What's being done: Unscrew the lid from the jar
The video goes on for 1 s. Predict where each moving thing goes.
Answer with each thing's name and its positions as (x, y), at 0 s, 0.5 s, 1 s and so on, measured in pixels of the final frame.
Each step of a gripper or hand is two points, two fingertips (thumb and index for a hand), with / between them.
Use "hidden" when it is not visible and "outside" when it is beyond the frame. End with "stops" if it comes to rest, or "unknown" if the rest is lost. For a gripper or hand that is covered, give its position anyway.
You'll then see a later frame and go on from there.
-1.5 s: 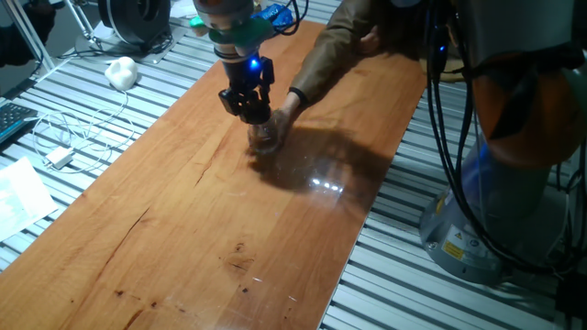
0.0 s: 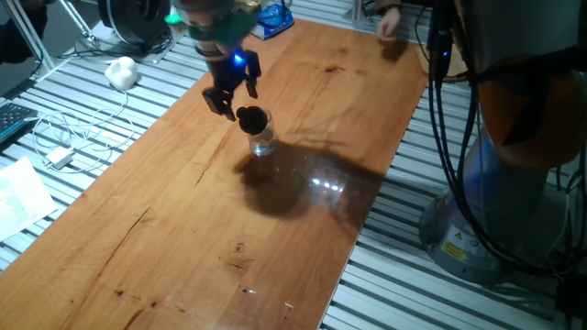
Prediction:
human hand: (380, 35)/(387, 39) (371, 36)/(376, 45) (360, 49)/(364, 56)
gripper: (234, 118)/(253, 98) (231, 108)/(245, 94) (237, 97)/(241, 93)

